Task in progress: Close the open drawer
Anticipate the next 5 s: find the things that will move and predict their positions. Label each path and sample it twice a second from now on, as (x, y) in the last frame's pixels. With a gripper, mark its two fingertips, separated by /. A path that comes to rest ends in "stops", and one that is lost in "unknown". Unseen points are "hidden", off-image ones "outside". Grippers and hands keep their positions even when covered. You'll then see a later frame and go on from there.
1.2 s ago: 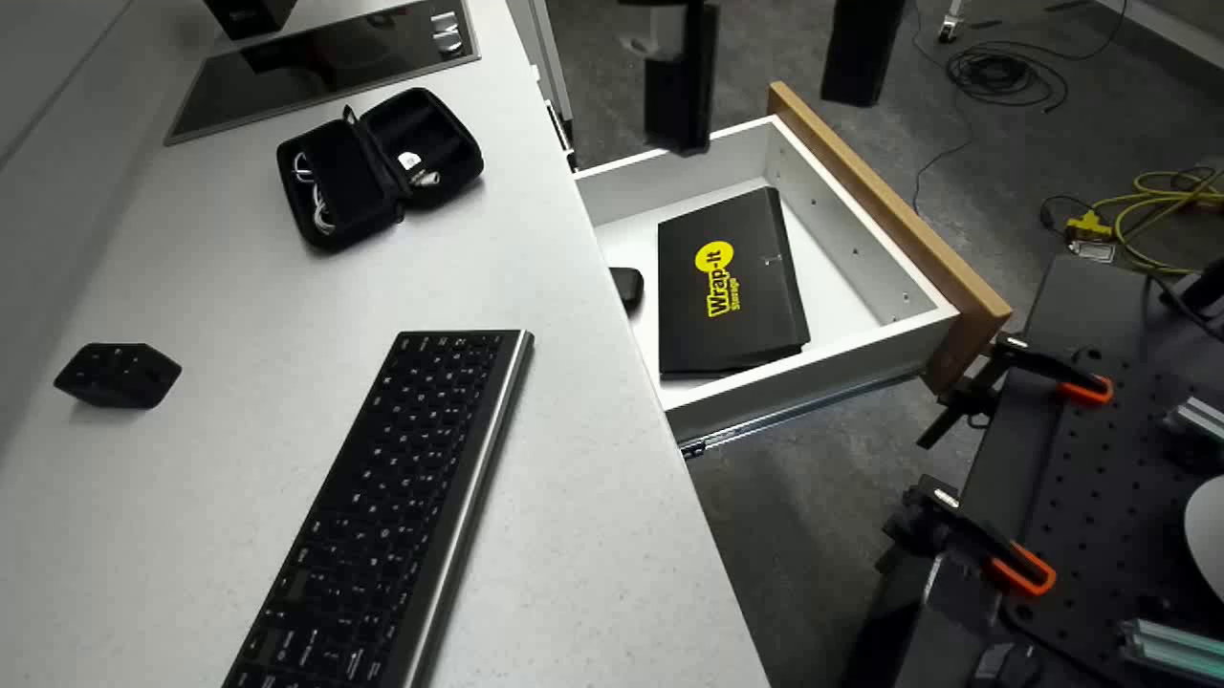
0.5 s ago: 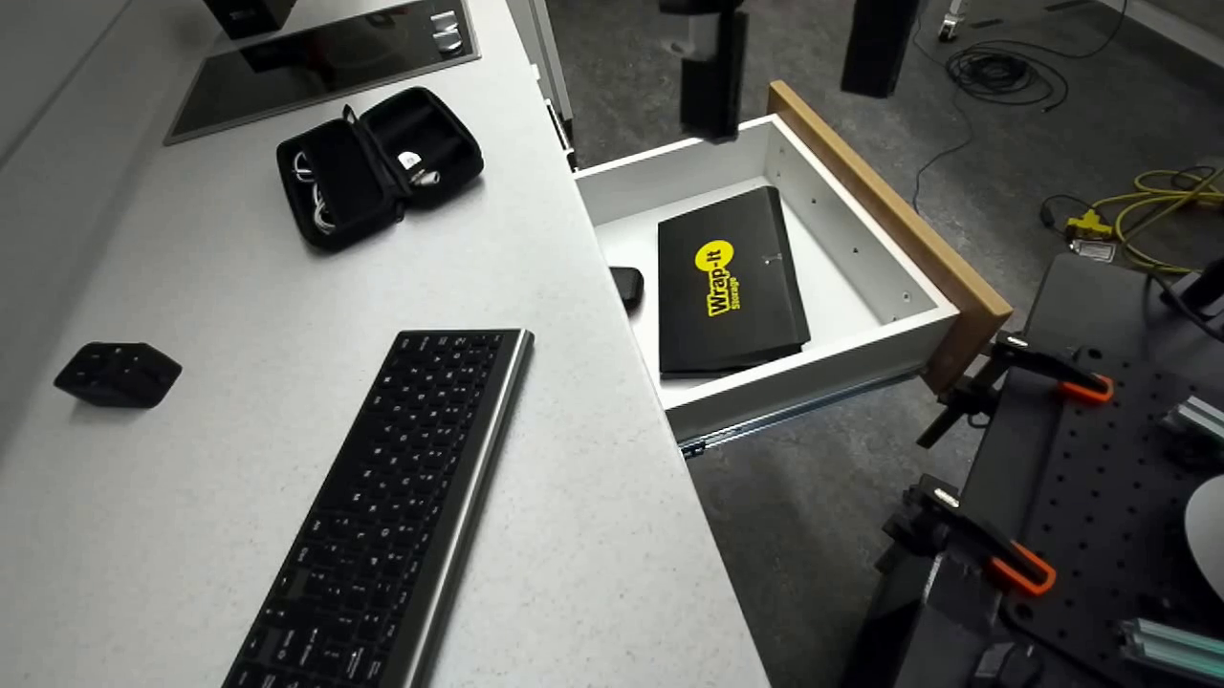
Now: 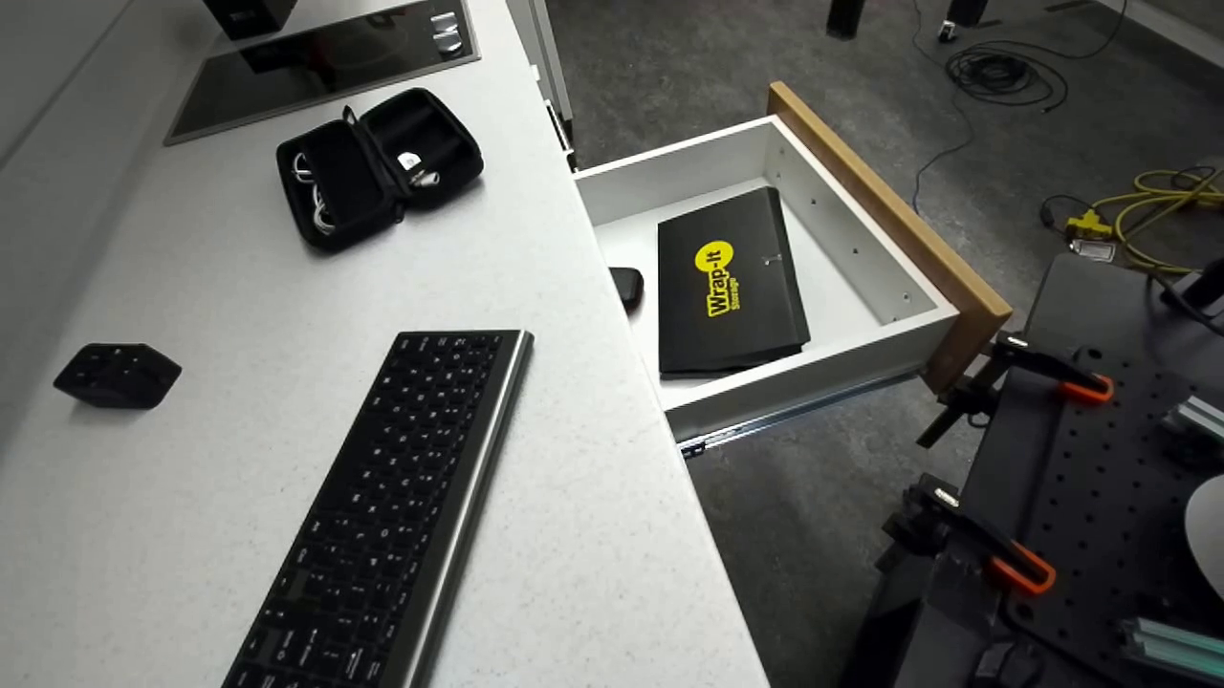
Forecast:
white drawer with wooden front: (761, 271) (761, 271) (761, 271) (761, 271) (761, 271) (747, 275) (668, 297) (606, 313) (599, 315) (558, 327) (511, 340)
black Wrap-It package: (729, 283) (729, 283) (729, 283) (729, 283) (729, 283) (714, 287) (636, 310) (575, 327) (568, 329) hidden hidden
robot gripper: (840, 36)/(962, 25) (902, 35)/(1009, 28) (900, 65)/(998, 59) (893, 97)/(983, 91) (875, 134)/(957, 129) (826, 180)/(900, 178) (761, 210)/(836, 208) (721, 231)/(791, 223) (720, 235)/(789, 224) (681, 250)/(749, 238) (630, 268)/(699, 255)

